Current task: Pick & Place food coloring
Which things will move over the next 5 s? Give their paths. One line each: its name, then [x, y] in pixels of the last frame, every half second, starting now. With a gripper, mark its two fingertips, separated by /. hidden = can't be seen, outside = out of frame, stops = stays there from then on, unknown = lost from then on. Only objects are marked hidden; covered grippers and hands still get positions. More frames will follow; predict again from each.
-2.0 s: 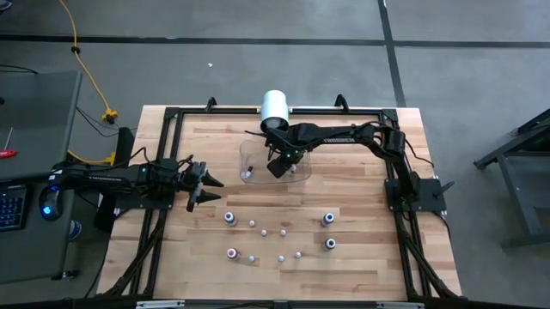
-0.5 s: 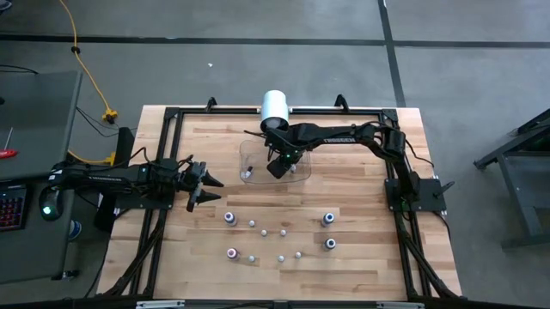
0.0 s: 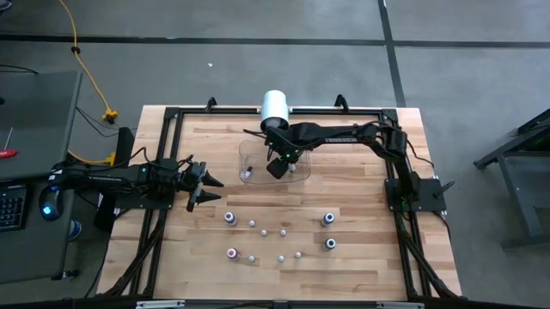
robot's right gripper: [280, 168]/[287, 160] [285, 160]/[292, 151] [287, 163]/[291, 150] [297, 184]/[298, 171] [305, 215]/[304, 202] [288, 226]/[291, 213] [280, 239]/[289, 231] [282, 232]/[292, 225] [280, 236]/[289, 229] stops

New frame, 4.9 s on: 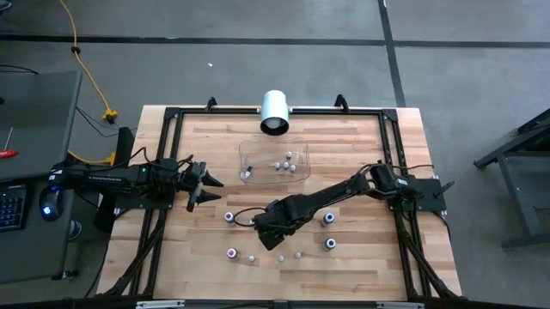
robot's right gripper: [279, 236]/[288, 230] [279, 238]/[287, 232] [279, 236]/[285, 232] [280, 234]/[283, 232] [280, 233]/[283, 231] [276, 217]/[279, 215] [272, 181]/[275, 179] [285, 166]/[288, 165] [284, 171]/[287, 169] stops

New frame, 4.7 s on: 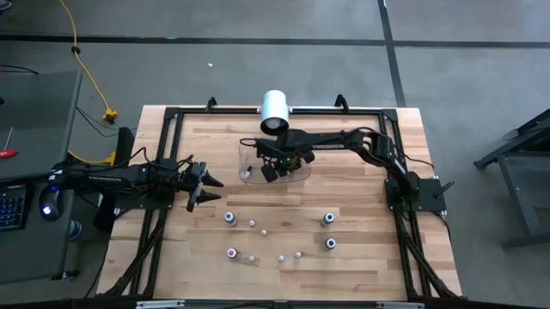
robot's right gripper: [286, 172]/[289, 170] [285, 173]/[288, 171] [284, 173]/[288, 171] [283, 174]/[289, 171] [281, 175]/[290, 170] [279, 171]/[288, 167] [281, 169]/[290, 164] [288, 194]/[294, 185] [298, 230]/[299, 218] [303, 257]/[301, 244] [301, 265]/[298, 253]

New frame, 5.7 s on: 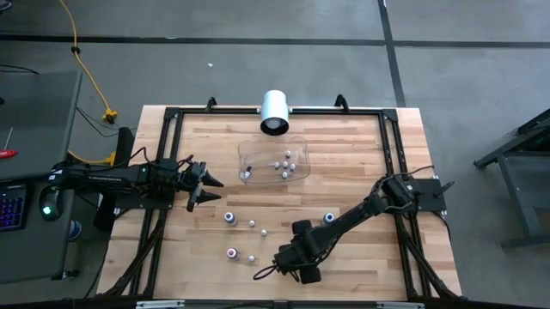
robot's right gripper: [304, 259]/[302, 248] [298, 262]/[297, 250] [298, 261]/[296, 249] [298, 259]/[297, 251] [298, 258]/[298, 255] [293, 251]/[293, 247] [275, 214]/[275, 210] [266, 176]/[268, 172] [263, 170]/[265, 167] [273, 170]/[275, 167] [275, 173]/[278, 170]

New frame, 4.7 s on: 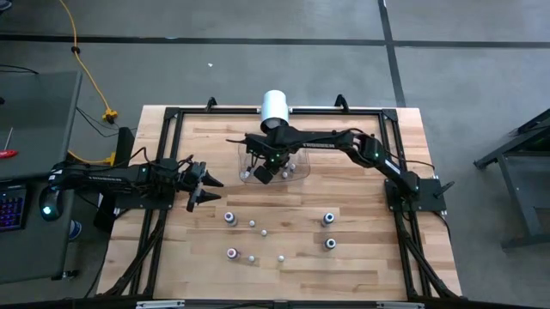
robot's right gripper: [274, 170]/[277, 167] [275, 175]/[278, 172] [274, 176]/[277, 172] [273, 178]/[278, 172] [273, 175]/[279, 168] [273, 177]/[277, 168] [270, 208]/[271, 197] [284, 233]/[284, 222] [284, 256]/[281, 245] [286, 264]/[283, 254] [284, 267]/[282, 256]

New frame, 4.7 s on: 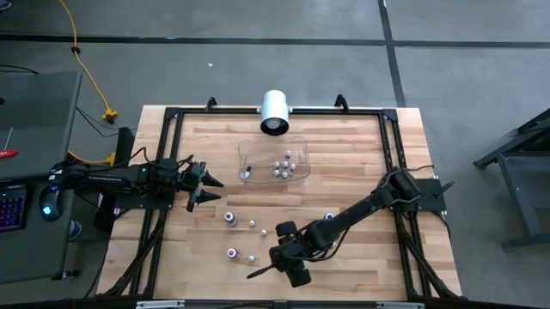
robot's right gripper: [284, 266]/[281, 255] [283, 265]/[281, 254] [282, 264]/[280, 254] [281, 264]/[279, 254] [282, 264]/[280, 256] [281, 263]/[280, 258] [281, 262]/[280, 259] [264, 243]/[264, 240] [248, 198]/[249, 195] [270, 152]/[272, 150] [272, 156]/[274, 154]

